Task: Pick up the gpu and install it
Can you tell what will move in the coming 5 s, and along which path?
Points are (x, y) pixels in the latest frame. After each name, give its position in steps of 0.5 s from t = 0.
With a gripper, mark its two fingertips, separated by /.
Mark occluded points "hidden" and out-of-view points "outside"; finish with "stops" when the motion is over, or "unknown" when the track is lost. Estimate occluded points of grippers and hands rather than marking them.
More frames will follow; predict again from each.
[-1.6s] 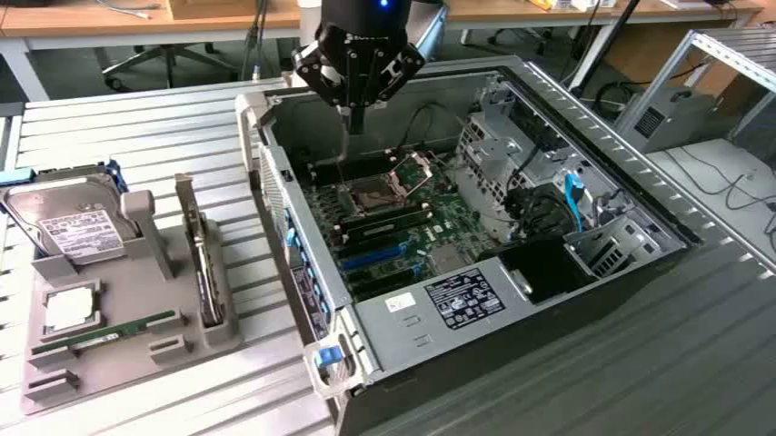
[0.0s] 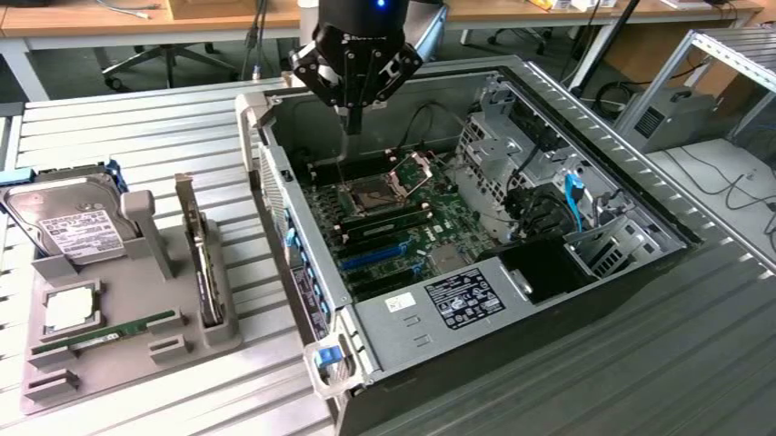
gripper: (352, 126)/(352, 126) (346, 127)/(345, 127) (336, 129)/(335, 129) (328, 130)/(328, 130) (321, 131)/(320, 132) (315, 132)/(315, 132) (308, 134)/(307, 134) (300, 135)/(299, 135) (292, 136)/(292, 136) (285, 137)/(284, 138) (277, 139)/(277, 139)

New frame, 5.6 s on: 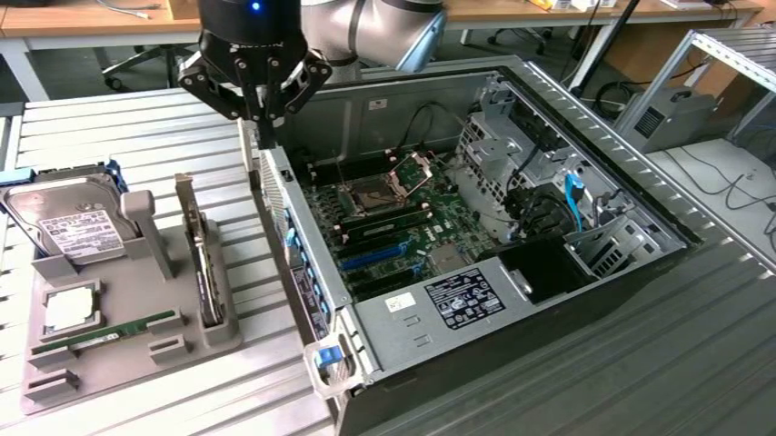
gripper: (267, 140)/(267, 141) (257, 142)/(256, 142) (247, 144)/(246, 144) (232, 147)/(231, 147) (217, 149)/(217, 149) (197, 152)/(196, 153) (189, 154)/(189, 154) (181, 155)/(180, 156) (169, 157)/(169, 158) stops

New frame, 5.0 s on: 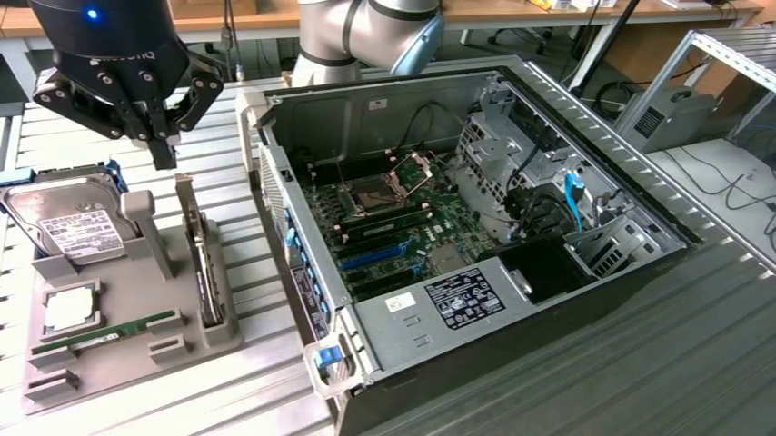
gripper: (168, 159)/(167, 160) (168, 167)/(167, 167) (166, 173)/(166, 173) (165, 176)/(164, 176) (165, 176)/(164, 176) (165, 176)/(164, 176) (166, 176)/(162, 177) (180, 174)/(148, 179) (187, 172)/(140, 179) (189, 178)/(143, 185) (191, 185)/(146, 192)

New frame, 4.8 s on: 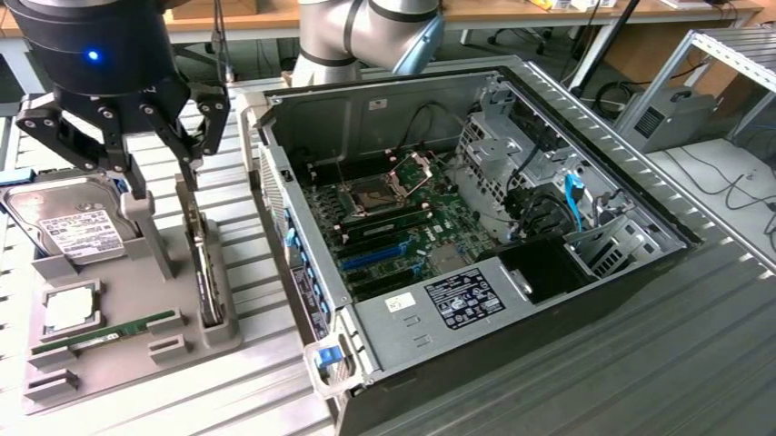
gripper: (191, 183)/(145, 190) (193, 189)/(148, 196) (195, 195)/(151, 203) (197, 202)/(154, 210) (200, 210)/(158, 218) (202, 217)/(161, 225) (204, 224)/(164, 231) (205, 228)/(166, 235) (207, 233)/(168, 241) (209, 238)/(170, 246) (209, 241)/(172, 248)

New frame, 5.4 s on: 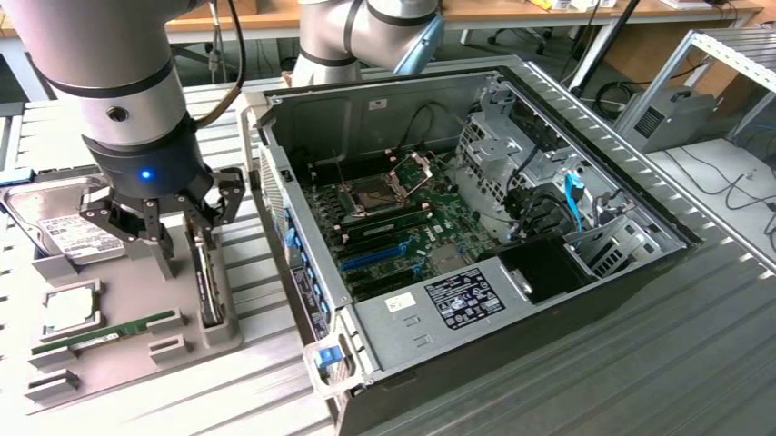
gripper: (211, 241)/(173, 248) (212, 243)/(174, 250) (212, 246)/(175, 254) (214, 251)/(177, 258) (215, 254)/(179, 261) (216, 257)/(180, 265) (218, 263)/(183, 270) stops

